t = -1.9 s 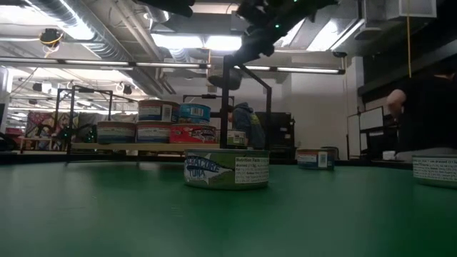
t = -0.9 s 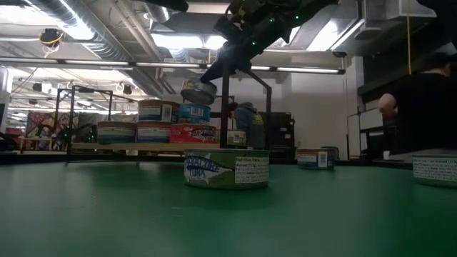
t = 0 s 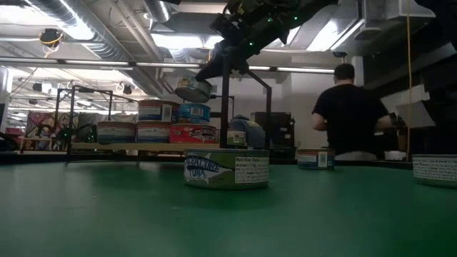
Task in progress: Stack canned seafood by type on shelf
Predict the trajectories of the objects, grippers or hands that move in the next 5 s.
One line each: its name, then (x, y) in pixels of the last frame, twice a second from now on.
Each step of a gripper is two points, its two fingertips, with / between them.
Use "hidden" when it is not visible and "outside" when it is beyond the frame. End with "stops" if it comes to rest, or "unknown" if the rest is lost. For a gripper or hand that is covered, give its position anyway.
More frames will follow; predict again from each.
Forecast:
green albacore tuna can: (226, 168) (226, 168) (226, 168) (226, 168) (226, 168) (226, 168) (226, 168) (226, 168) (226, 168) (221, 168) (213, 159)
robot's left gripper: outside outside outside outside outside outside (221, 79)/(208, 90) (218, 137)/(197, 169) (217, 153)/(200, 182) (215, 160)/(211, 167) (214, 145)/(214, 145)
robot's right gripper: (197, 70)/(197, 70) (197, 80)/(197, 80) (197, 80)/(197, 80) (200, 80)/(200, 78) (218, 32)/(217, 31) outside outside outside (356, 3)/(333, 15) outside/(322, 10) outside/(299, 21)

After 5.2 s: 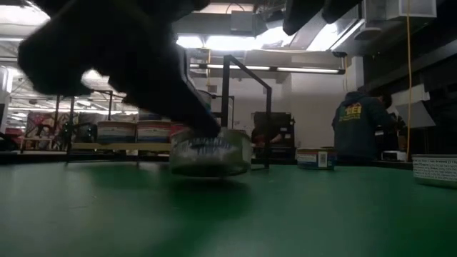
green albacore tuna can: (211, 153) (214, 113) (216, 109) (216, 109) (216, 110) (216, 111) (216, 112) (216, 116) (216, 126) (212, 132) (196, 127)
robot's left gripper: (218, 130)/(218, 130) (226, 78)/(226, 78) (228, 71)/(228, 71) (228, 70)/(228, 70) (228, 72)/(229, 71) (230, 73)/(230, 72) (230, 72)/(230, 72) (230, 73)/(231, 71) (220, 86)/(213, 89) (210, 92)/(198, 100) (204, 98)/(191, 107)
robot's right gripper: (329, 5)/(291, 23) (294, 46)/(262, 50) (261, 67)/(240, 59) (255, 64)/(236, 56) (245, 87)/(229, 73) (238, 99)/(225, 82) (236, 95)/(228, 85) (237, 96)/(229, 86) (238, 100)/(231, 94) (230, 107)/(228, 105) (208, 92)/(209, 94)

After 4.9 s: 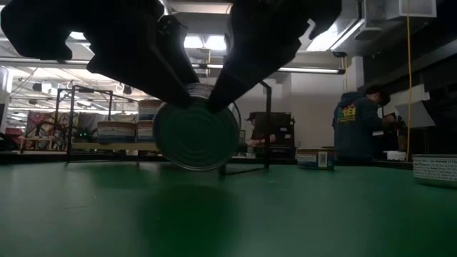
green albacore tuna can: (196, 128) (196, 125) (200, 161) (201, 163) (202, 165) (200, 165) (198, 165) (193, 155) (192, 144) (199, 135) (201, 135)
robot's left gripper: (204, 98)/(191, 107) (200, 101)/(193, 106) (199, 102)/(195, 106) (195, 106)/(192, 108) (197, 127)/(190, 135) (193, 158)/(185, 169) (191, 161)/(190, 162) (192, 139)/(192, 139) (197, 113)/(197, 113) (212, 99)/(212, 99) (216, 93)/(217, 92)
robot's right gripper: (210, 94)/(211, 96) (207, 92)/(209, 94) (226, 94)/(224, 94) (237, 78)/(234, 79) (235, 78)/(232, 80) (262, 87)/(250, 87) (235, 128)/(225, 116) (229, 143)/(224, 124) (218, 134)/(214, 115) (217, 133)/(213, 115) (212, 128)/(210, 117)

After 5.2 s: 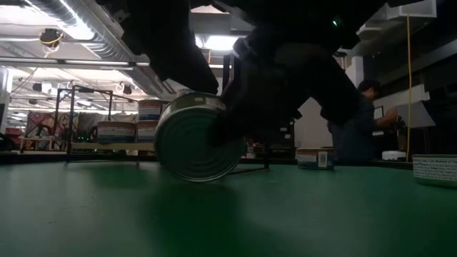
green albacore tuna can: (200, 137) (198, 139) (196, 139) (194, 139) (193, 140) (168, 136) (100, 106) (115, 103) (130, 101) (142, 101) (144, 112)
robot's left gripper: (216, 93)/(216, 89) (207, 104)/(197, 99) (205, 104)/(191, 100) (193, 112)/(174, 112) (188, 113)/(176, 113) (165, 111)/(154, 110) (102, 87)/(93, 86) (101, 74)/(100, 77) (126, 73)/(127, 80) (139, 92)/(142, 97) (144, 115)/(146, 121)
robot's right gripper: (211, 129)/(209, 120) (206, 127)/(212, 124) (202, 122)/(210, 121) (199, 119)/(207, 120) (196, 120)/(205, 122) (205, 120)/(215, 125) (241, 74)/(243, 81) (250, 75)/(251, 81) stops

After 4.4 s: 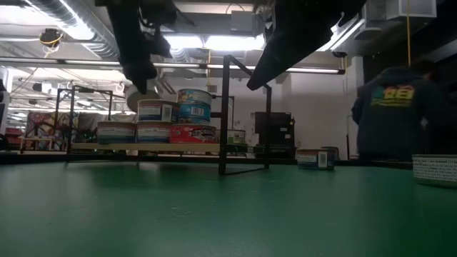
green albacore tuna can: (142, 99) (143, 110) (144, 120) (141, 120) hidden hidden hidden hidden hidden hidden hidden
robot's left gripper: (142, 86)/(144, 92) (142, 113)/(144, 119) (143, 115)/(145, 121) (143, 110)/(145, 116) (138, 116)/(140, 122) (134, 122)/(136, 128) (135, 121)/(139, 129) (138, 121)/(141, 129) (144, 106)/(145, 114) (144, 76)/(146, 81) (150, 53)/(149, 51)
robot's right gripper: (251, 75)/(251, 81) (251, 75)/(251, 81) (251, 76)/(250, 80) (251, 75)/(250, 80) (248, 72)/(247, 78) (247, 72)/(247, 78) (247, 72)/(247, 78) (247, 72)/(247, 78) (265, 63)/(261, 68) (321, 63)/(315, 59) (324, 124)/(319, 119)

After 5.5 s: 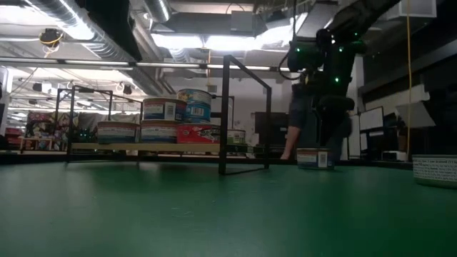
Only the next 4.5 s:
brown and blue can: (316, 159) (314, 159) (313, 159) (314, 159) (314, 159) (316, 160) (316, 154) (316, 150) (315, 147) (315, 143)
robot's left gripper: (141, 60)/(138, 56) (146, 60)/(144, 56) (146, 60)/(145, 55) (146, 60)/(145, 55) (154, 54)/(153, 48) (160, 44)/(158, 36) (182, 21)/(178, 6) (258, 30)/(256, 24) (307, 85)/(308, 108) (305, 98)/(307, 123)
robot's right gripper: (318, 139)/(316, 137) (323, 155)/(319, 150) (320, 155)/(319, 152) (320, 154)/(320, 154) (312, 147)/(312, 147) (315, 145)/(315, 145) (320, 132)/(320, 132) (326, 107)/(326, 107) (323, 103)/(323, 103) (318, 98)/(318, 98)

